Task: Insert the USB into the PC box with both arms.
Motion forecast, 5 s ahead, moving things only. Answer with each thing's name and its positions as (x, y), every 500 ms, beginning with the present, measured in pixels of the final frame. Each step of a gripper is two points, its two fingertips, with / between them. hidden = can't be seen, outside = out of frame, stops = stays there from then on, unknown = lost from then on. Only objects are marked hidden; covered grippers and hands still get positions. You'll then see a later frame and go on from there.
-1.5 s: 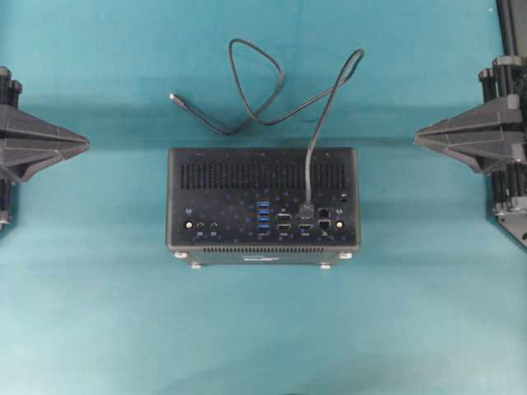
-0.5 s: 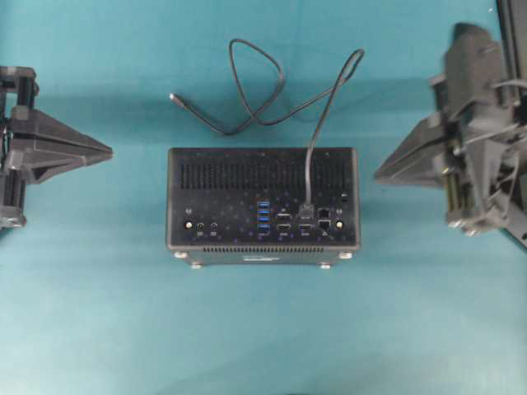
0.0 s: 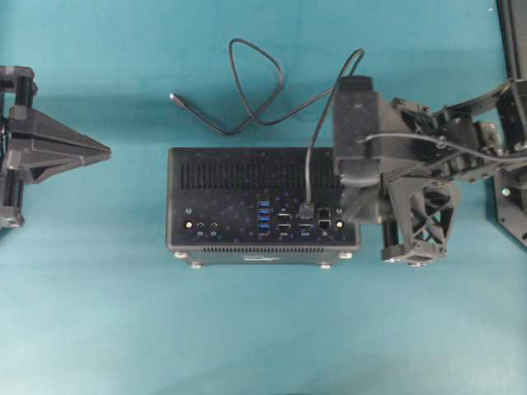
black USB cable: (284, 116) (284, 116) (284, 116) (284, 116) (284, 116) (284, 116) (283, 115) (280, 107) (275, 107) (273, 110) (272, 112)
robot's left gripper: (121, 169)/(120, 172) (120, 171)/(120, 174) (119, 176)/(119, 179) (112, 176)/(111, 179) (110, 177)/(110, 180) (110, 177)/(109, 180) (106, 176)/(106, 179) (106, 177)/(105, 180) (106, 177)/(105, 180) (105, 177)/(105, 180) (99, 176)/(99, 179)
robot's right gripper: (357, 238)/(356, 218) (342, 247)/(343, 191) (313, 246)/(315, 193) (313, 242)/(315, 193) (316, 234)/(317, 202) (316, 229)/(317, 209) (316, 228)/(317, 220) (305, 206)/(305, 198) (292, 201)/(292, 194) (279, 208)/(279, 200) (277, 209)/(277, 202)

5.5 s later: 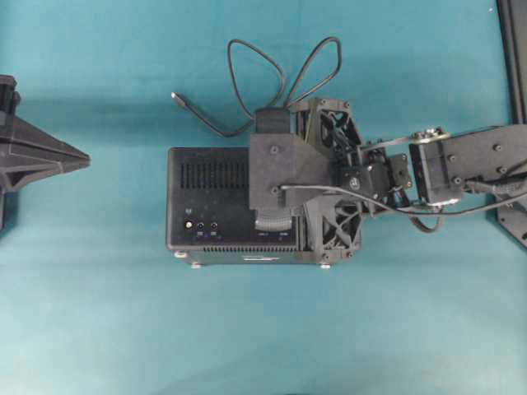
robot's left gripper: (99, 176)/(99, 179) (99, 176)/(99, 179) (98, 176)/(97, 179) (96, 176)/(95, 179) (96, 177)/(95, 180) (93, 176)/(93, 179) (93, 176)/(93, 179) (93, 177)/(93, 180) (91, 176)/(90, 179) stops
robot's right gripper: (277, 205)/(277, 198) (276, 207)/(276, 200) (277, 211)/(276, 204) (278, 214)/(278, 207) (277, 218)/(277, 210) (280, 219)/(280, 212) (282, 225)/(281, 217) (280, 223)/(279, 216) (280, 218)/(280, 211) (277, 224)/(277, 216) (278, 216)/(278, 208)

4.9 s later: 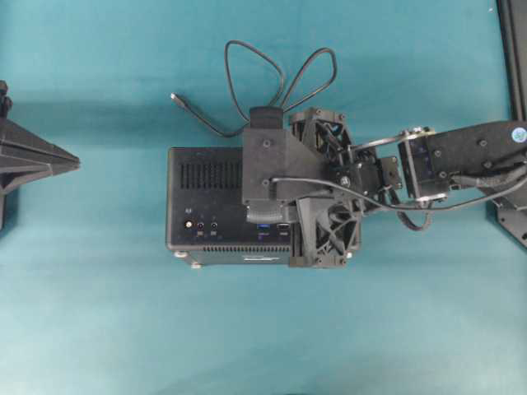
robot's right gripper: (278, 216)/(278, 209) (279, 222)/(279, 215) (278, 222)/(278, 212) (279, 235)/(280, 198) (272, 231)/(272, 193) (275, 220)/(275, 202) (273, 215)/(273, 208) (274, 220)/(275, 214) (279, 216)/(279, 210) (277, 228)/(277, 221) (278, 219)/(279, 213)

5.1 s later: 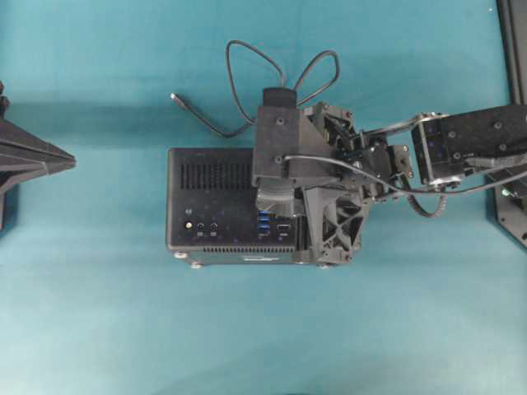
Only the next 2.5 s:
robot's right gripper: (280, 223)/(280, 217) (282, 221)/(282, 215) (280, 230)/(280, 223) (277, 220)/(278, 214) (279, 227)/(279, 221) (278, 234)/(278, 228)

